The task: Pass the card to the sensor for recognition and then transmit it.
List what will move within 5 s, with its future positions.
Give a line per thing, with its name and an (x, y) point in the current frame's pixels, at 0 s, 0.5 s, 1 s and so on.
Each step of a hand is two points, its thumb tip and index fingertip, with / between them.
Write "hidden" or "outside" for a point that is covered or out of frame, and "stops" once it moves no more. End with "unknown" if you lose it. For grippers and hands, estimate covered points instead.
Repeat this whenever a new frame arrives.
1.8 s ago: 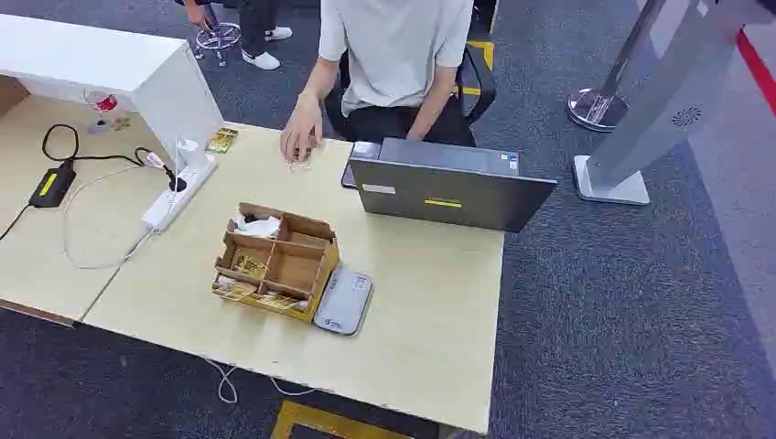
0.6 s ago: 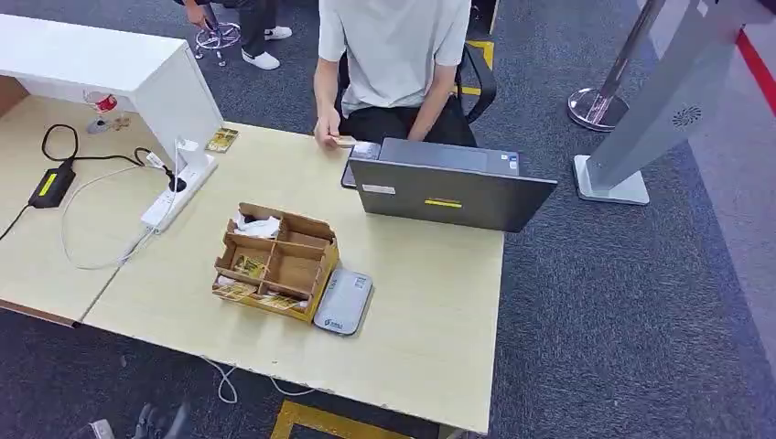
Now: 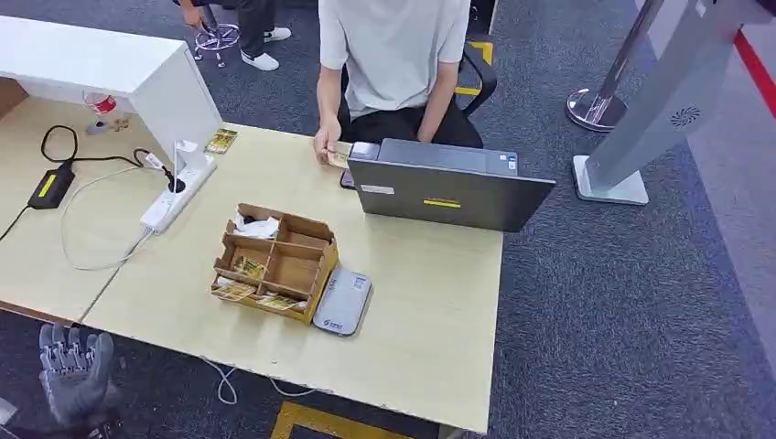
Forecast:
gold patterned card: (339, 159) (294, 155) (249, 152) (214, 129) (191, 88) (248, 114) hidden (341, 244) hidden hidden (283, 138)
robot hand: (105, 336)/(91, 337) (147, 272)/(113, 245) (189, 208)/(135, 153) (197, 147)/(160, 90) (183, 95)/(171, 63) (240, 120)/(235, 102) (327, 208)/(335, 190) (338, 243)/(347, 225) (337, 265)/(346, 248) (336, 288)/(346, 272) (301, 205)/(306, 190)
human hand on the left: (332, 150)/(329, 161) (296, 144)/(291, 156) (260, 138)/(253, 150) (224, 119)/(222, 130) (223, 99)/(222, 107) (316, 133)/(317, 141) (344, 146)/(348, 154) (345, 146)/(348, 154) (346, 146)/(348, 154) (346, 146)/(348, 155) (327, 150)/(341, 163)

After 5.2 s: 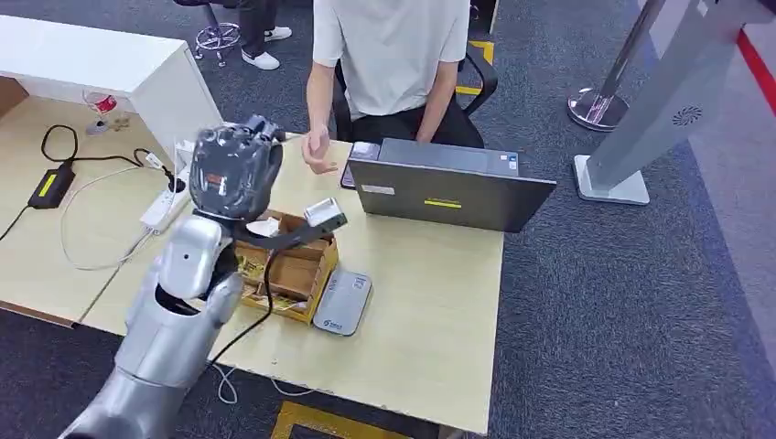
gold patterned card: (283, 138) (223, 80) (257, 118) (291, 155) (298, 163) stops
gold patterned card: (278, 302) (278, 302) (278, 302) (278, 302) (278, 302) (278, 302) (278, 302) (275, 299) (273, 288) (265, 240) (230, 127)
robot hand: (278, 147)/(280, 132) (224, 85)/(219, 59) (255, 193)/(260, 150) (285, 302)/(301, 240) (264, 340)/(280, 274) (267, 326)/(278, 261) (270, 312)/(278, 269) (268, 305)/(275, 281) (265, 292)/(270, 274) (252, 244)/(257, 223) (217, 131)/(218, 108)
human hand on the left: (315, 153)/(336, 167) (223, 85)/(226, 116) (275, 107)/(282, 131) (328, 130)/(338, 146) (350, 136)/(359, 152) (347, 142)/(353, 154) (346, 142)/(352, 154) (346, 143)/(352, 154) (347, 143)/(353, 154) (336, 143)/(346, 158) (265, 131)/(279, 150)

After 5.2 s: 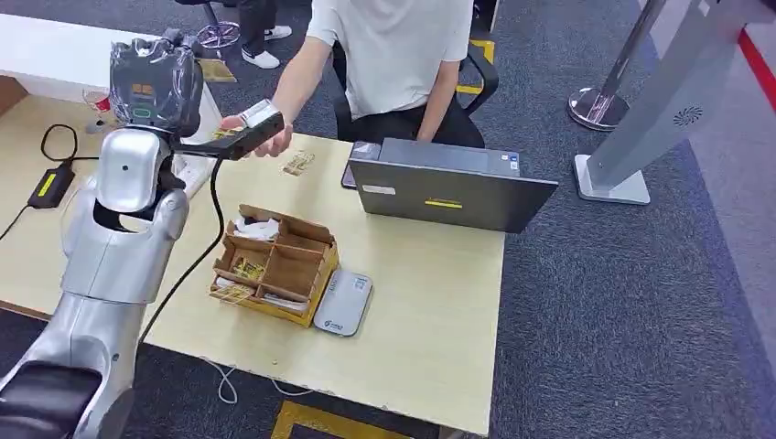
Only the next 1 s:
gold patterned card: (211, 70) (252, 87) (309, 152)
robot hand: (198, 75)/(195, 51) (219, 87)/(207, 13) (252, 159)/(240, 73)
human hand on the left: (223, 124)/(238, 143) (243, 86)/(236, 100) (306, 152)/(299, 164)

